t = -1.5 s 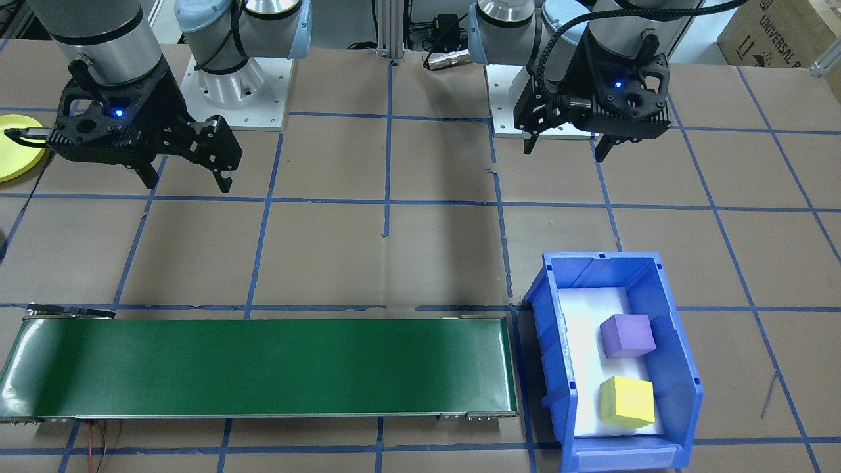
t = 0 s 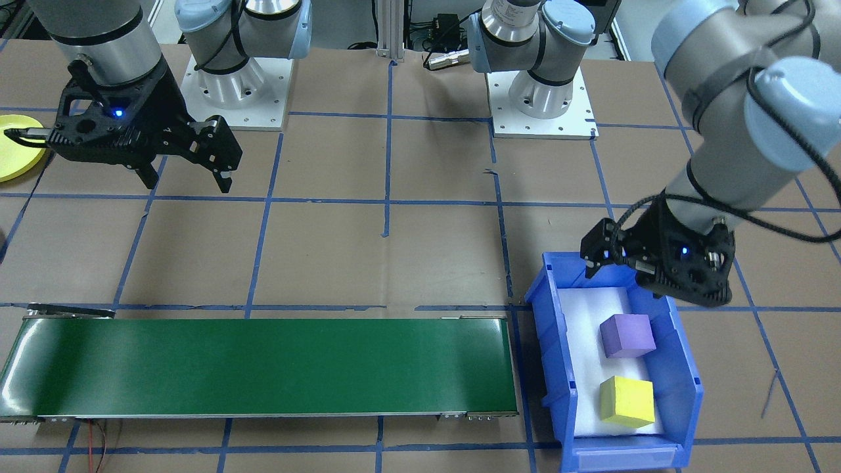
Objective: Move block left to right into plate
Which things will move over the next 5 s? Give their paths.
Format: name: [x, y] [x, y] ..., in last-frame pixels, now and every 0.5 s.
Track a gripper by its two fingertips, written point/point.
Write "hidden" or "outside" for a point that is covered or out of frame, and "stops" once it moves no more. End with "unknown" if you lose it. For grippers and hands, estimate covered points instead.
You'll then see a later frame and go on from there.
yellow block: [627, 402] [627, 402] [627, 402] [627, 402] [628, 400] [636, 383] [624, 367] [535, 354] [480, 350] [449, 347] [428, 346]
right gripper: [587, 276]/[657, 297] [594, 336]/[658, 357] [600, 392]/[660, 413] [599, 397]/[658, 413] [599, 398]/[657, 412] [612, 381]/[666, 395] [603, 364]/[654, 380] [511, 353]/[564, 366] [456, 350]/[508, 360] [477, 343]/[531, 357] [529, 334]/[587, 356]

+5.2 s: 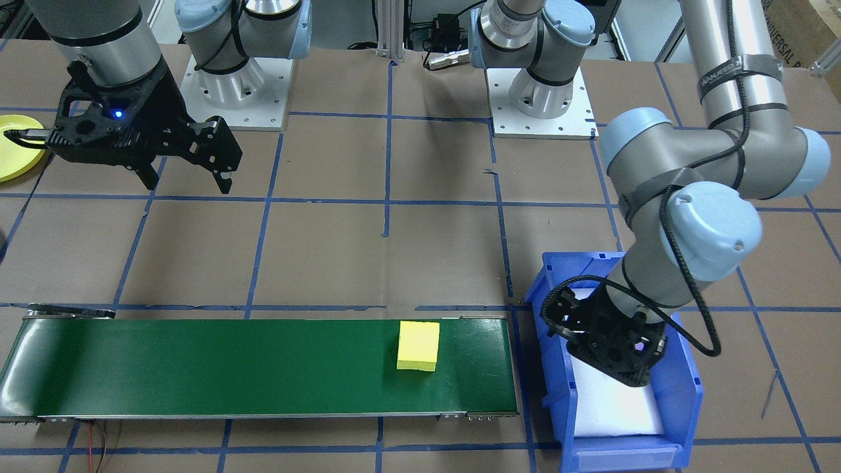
yellow block: [418, 346] [396, 346] [375, 347] [353, 347] [332, 347] [311, 347] [290, 348] [269, 348] [246, 348] [225, 348] [204, 348]
purple block: hidden hidden [627, 335] hidden hidden hidden hidden [542, 352] [489, 356] [473, 355] [455, 355]
left gripper: [151, 188]/[226, 192] [151, 188]/[226, 192] [151, 188]/[226, 192] [151, 188]/[226, 192] [151, 188]/[226, 192] [151, 188]/[226, 192] [151, 189]/[225, 193] [151, 189]/[225, 193] [151, 189]/[225, 193] [155, 195]/[229, 198] [142, 220]/[221, 220]
right gripper: [555, 330]/[615, 355] [580, 327]/[630, 361] [605, 323]/[645, 367] [618, 322]/[647, 367] [620, 322]/[637, 359] [602, 325]/[615, 362] [569, 329]/[584, 371] [535, 334]/[550, 380] [487, 336]/[493, 382] [489, 328]/[497, 374] [493, 304]/[510, 346]

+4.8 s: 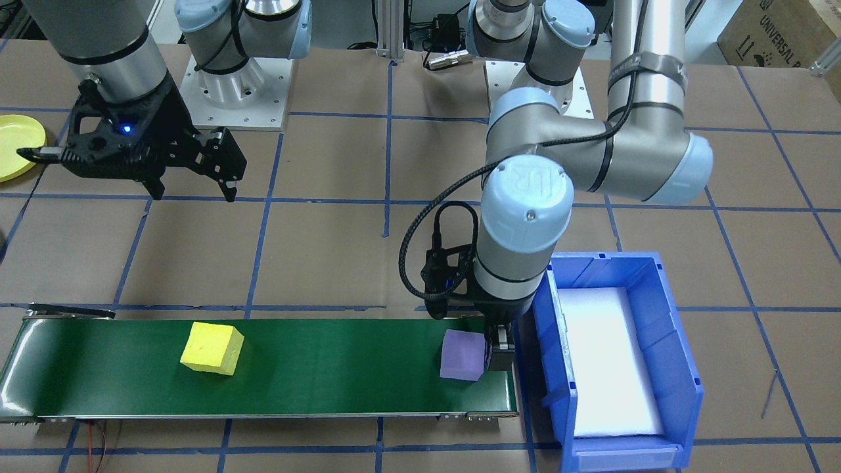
yellow block: [212, 348] [190, 348] [169, 348] [142, 346] [100, 337] [58, 329] [24, 322] hidden hidden hidden [0, 141]
purple block: [463, 355] [441, 355] [420, 355] [398, 355] [377, 355] [356, 356] [335, 356] [313, 356] [291, 356] [268, 356] [246, 356]
left gripper: [158, 198]/[231, 201] [111, 264]/[199, 257] [64, 329]/[167, 313] [27, 373]/[133, 354] [21, 352]/[98, 345] [15, 330]/[62, 337] [11, 313]/[33, 330] outside outside outside outside
right gripper: [490, 323]/[499, 368] [498, 267]/[531, 302] [505, 210]/[563, 236] [514, 168]/[590, 185] [526, 171]/[602, 186] [537, 175]/[613, 186] [546, 177]/[622, 187] [544, 176]/[619, 186] [544, 176]/[619, 186] [543, 175]/[618, 185] [540, 170]/[613, 180]

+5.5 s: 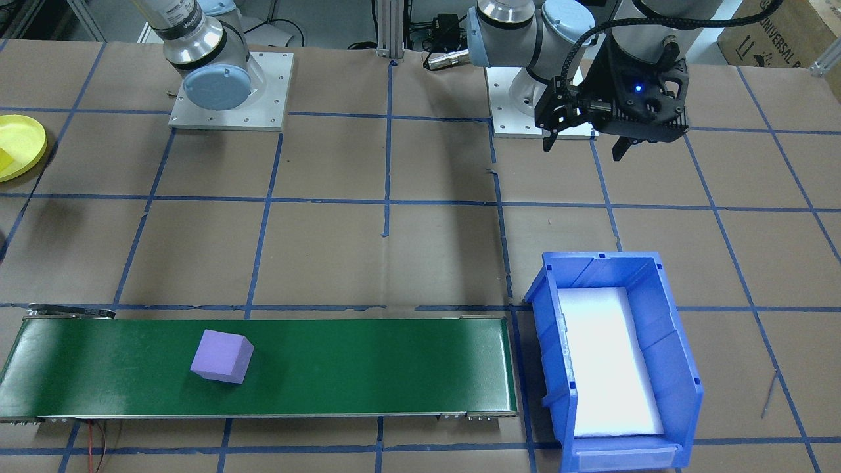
purple block: [222, 356] [200, 356] [177, 356] [155, 357] [131, 357] [99, 350] [66, 343] [46, 339] hidden hidden hidden
left gripper: outside outside [43, 271]/[96, 273] [59, 307]/[110, 311] [73, 346]/[122, 352] [50, 343]/[102, 347] [28, 340]/[82, 343] [13, 338]/[70, 340] outside outside outside
right gripper: [547, 151]/[616, 160] [557, 156]/[626, 164] [567, 162]/[635, 169] [566, 164]/[634, 171] [564, 166]/[631, 173] [564, 166]/[632, 173] stops

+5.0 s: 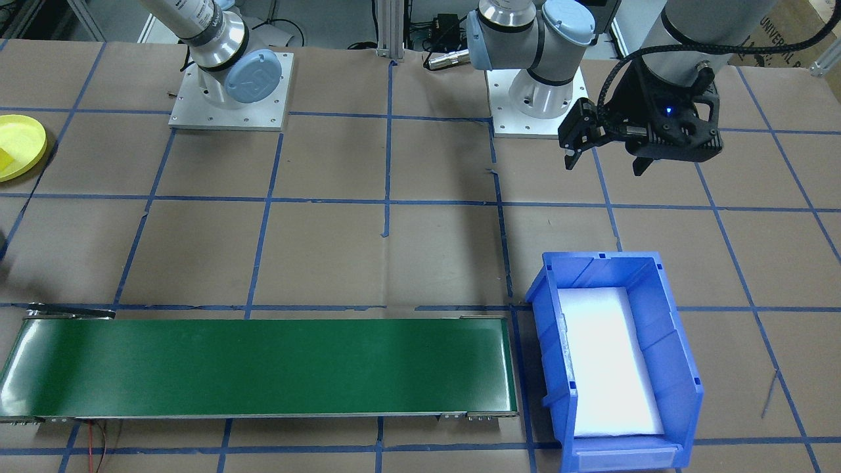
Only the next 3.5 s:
left gripper: outside outside outside outside [26, 204]/[114, 205] [74, 200]/[159, 201] [130, 195]/[210, 196] [144, 202]/[222, 202]

